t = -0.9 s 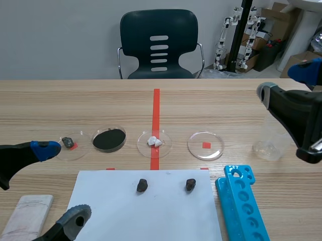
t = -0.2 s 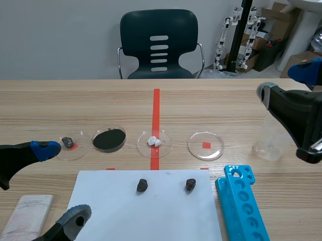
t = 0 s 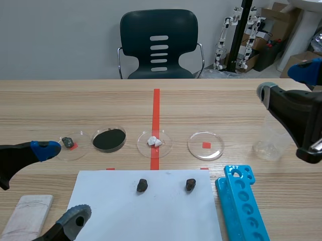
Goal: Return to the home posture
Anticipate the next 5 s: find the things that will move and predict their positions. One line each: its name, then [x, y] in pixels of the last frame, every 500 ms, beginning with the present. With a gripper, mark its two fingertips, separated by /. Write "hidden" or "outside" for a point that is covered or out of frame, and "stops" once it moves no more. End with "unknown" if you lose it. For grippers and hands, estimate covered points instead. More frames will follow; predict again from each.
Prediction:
robot's left gripper: [58, 152]/[82, 204] [58, 152]/[82, 204] [58, 152]/[82, 204] [44, 138]/[71, 185] [42, 135]/[72, 180] [44, 120]/[77, 168] [44, 120]/[77, 168] [44, 120]/[77, 168] [44, 120]/[77, 168] [46, 123]/[78, 171] [46, 123]/[78, 171]
robot's right gripper: [265, 89]/[294, 72] [265, 89]/[294, 72] [267, 102]/[298, 83] [257, 121]/[289, 93] stops

